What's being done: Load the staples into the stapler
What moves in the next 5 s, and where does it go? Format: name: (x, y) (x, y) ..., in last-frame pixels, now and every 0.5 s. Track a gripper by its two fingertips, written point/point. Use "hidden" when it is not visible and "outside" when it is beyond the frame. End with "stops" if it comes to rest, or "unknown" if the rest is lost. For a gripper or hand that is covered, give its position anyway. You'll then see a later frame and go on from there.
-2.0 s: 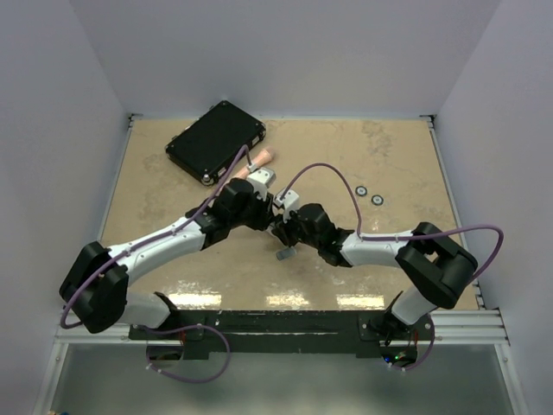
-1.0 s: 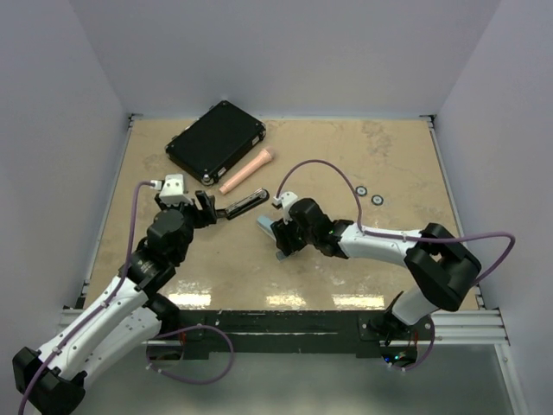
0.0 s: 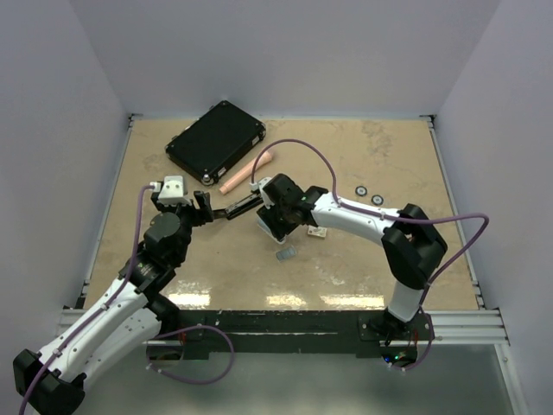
light blue stapler: (270, 229) (270, 229) (270, 229) (272, 227) (276, 223) (300, 206) (318, 196) (326, 193) stops
black stapler: (229, 209) (229, 209) (229, 209) (229, 209) (229, 209) (229, 209) (229, 209) (229, 209) (230, 210) (234, 219) (242, 236)
robot's left gripper: (182, 193)/(207, 192) (182, 193)/(207, 192) (183, 193)/(207, 192) (183, 193)/(207, 192) (182, 192)/(207, 192) (188, 194)/(213, 194) (225, 193)/(247, 201) (255, 189)/(270, 202) (259, 191)/(269, 203) (265, 204)/(270, 213) (278, 235)/(280, 247)
robot's right gripper: (275, 234)/(284, 226) (276, 235)/(282, 229) (276, 238)/(282, 232) (263, 231)/(277, 218) (266, 233)/(274, 225) (295, 207)/(303, 204) (323, 192)/(342, 188) (331, 178)/(358, 172) (339, 191)/(368, 185) (343, 193)/(372, 187) (343, 196)/(372, 190)

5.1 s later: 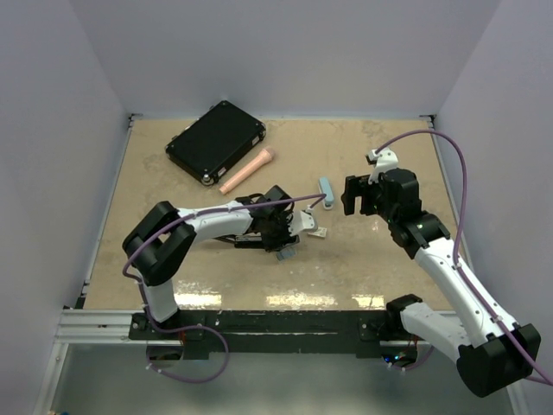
robot's left gripper: (278, 237)/(280, 251) (278, 246)/(280, 263) (278, 248)/(280, 268) (250, 208)/(266, 228) (177, 187)/(209, 192) (167, 194)/(199, 195) (172, 194)/(203, 197) stops
robot's right gripper: (343, 197)/(372, 190) (342, 197)/(370, 191) (339, 199)/(367, 192) (322, 203)/(347, 195) (295, 251)/(308, 242) (289, 257)/(294, 253) (291, 258)/(296, 255) (286, 253)/(291, 251) (284, 259)/(288, 255) stops

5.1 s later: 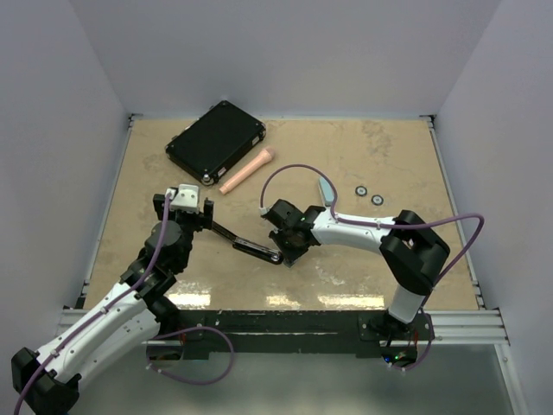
robot's right gripper: (289, 259)/(292, 257) (288, 260)/(292, 257) (289, 259)/(290, 258) (292, 257)/(294, 256) (289, 257)/(295, 253) (289, 259)/(294, 255) (290, 257)/(293, 256) (290, 251)/(292, 249) (280, 239)/(283, 237) (260, 233)/(262, 230) (258, 244)/(259, 242)

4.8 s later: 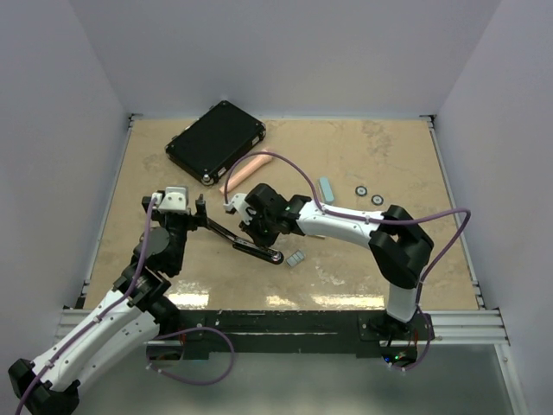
robot's left gripper: (169, 191)/(201, 193) (169, 191)/(202, 194) (170, 191)/(202, 194) (170, 191)/(202, 194) (171, 191)/(203, 194) (171, 191)/(203, 194) (172, 191)/(204, 195) (175, 192)/(207, 195) (171, 201)/(203, 199) (178, 214)/(204, 206) (188, 217)/(212, 206)
robot's right gripper: (258, 243)/(259, 240) (259, 245)/(260, 242) (257, 246)/(258, 243) (257, 246)/(258, 243) (258, 245)/(259, 243) (259, 246)/(260, 243) (258, 249)/(262, 241) (265, 251)/(271, 240) (272, 256)/(280, 243) (272, 255)/(279, 245) (271, 253)/(273, 249)

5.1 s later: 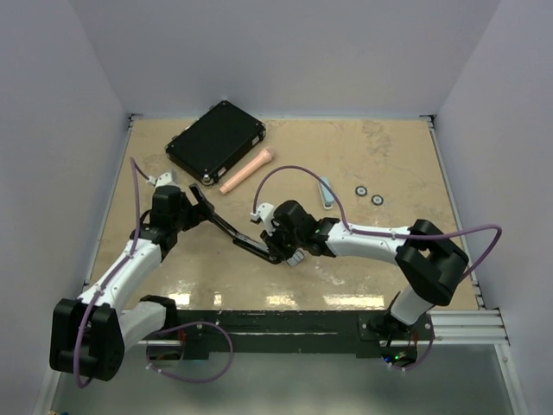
robot's left gripper: (188, 218)/(212, 207) (193, 216)/(212, 205) (201, 207)/(210, 202) (212, 211)/(222, 209) (223, 212)/(234, 212) (234, 217)/(251, 217) (231, 219)/(251, 216) (189, 206)/(212, 199) (166, 202)/(193, 196) (157, 200)/(186, 194) (157, 198)/(186, 193)
robot's right gripper: (271, 253)/(273, 249) (269, 251)/(271, 248) (266, 251)/(268, 247) (265, 249)/(268, 246) (268, 250)/(270, 246) (260, 245)/(262, 241) (255, 240)/(258, 237) (257, 243)/(260, 238) (265, 254)/(272, 243) (249, 239)/(263, 223) (253, 245)/(260, 237)

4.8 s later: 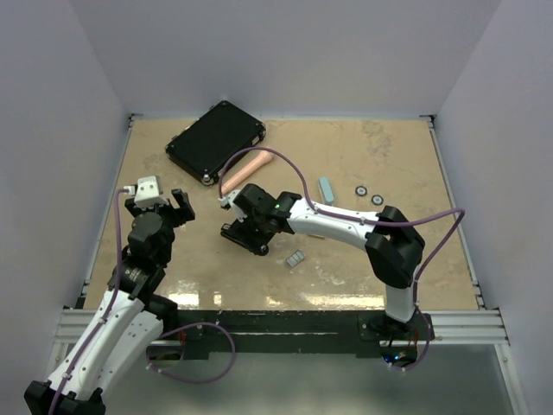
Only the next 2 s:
robot's left gripper: (156, 199)/(185, 193) (159, 197)/(187, 193) (159, 196)/(188, 192) (158, 197)/(187, 193) (122, 188)/(159, 177)
robot's right gripper: (251, 248)/(262, 235) (256, 245)/(260, 240) (255, 247)/(260, 242) (247, 239)/(263, 223) (333, 158)/(365, 158)

